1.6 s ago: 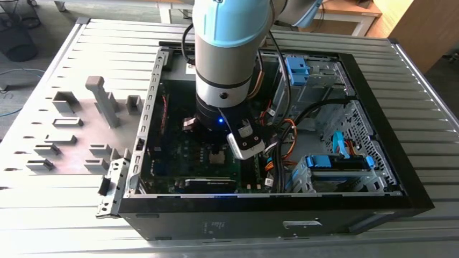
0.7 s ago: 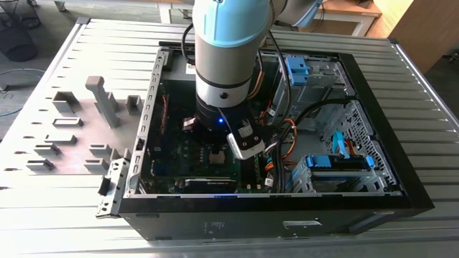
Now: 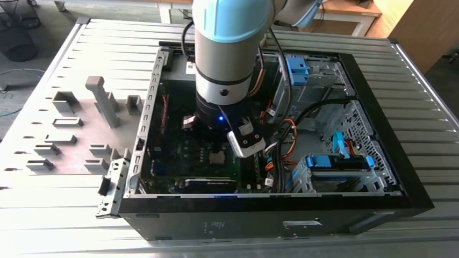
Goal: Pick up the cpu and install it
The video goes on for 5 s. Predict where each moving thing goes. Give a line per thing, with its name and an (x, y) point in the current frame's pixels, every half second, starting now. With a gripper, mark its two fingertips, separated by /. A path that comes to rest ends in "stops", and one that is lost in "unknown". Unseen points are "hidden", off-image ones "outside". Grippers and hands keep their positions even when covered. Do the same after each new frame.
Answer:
gripper: (218, 150)/(218, 150) (218, 147)/(218, 147) (219, 146)/(218, 146) (219, 146)/(219, 146) (220, 146)/(220, 146) (220, 147)/(220, 147) (220, 146)/(220, 146) (220, 145)/(220, 145) (222, 144)/(222, 144) (226, 144)/(225, 144) (231, 143)/(230, 143)

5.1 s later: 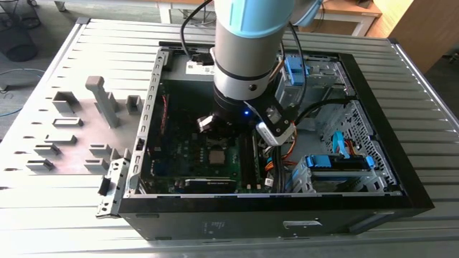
gripper: (232, 143)/(231, 143) (237, 143)/(237, 143) (238, 143)/(238, 143) (238, 143)/(238, 143) (239, 142)/(238, 142) (239, 141)/(238, 142) (239, 141)/(238, 141) (239, 140)/(239, 140) stops

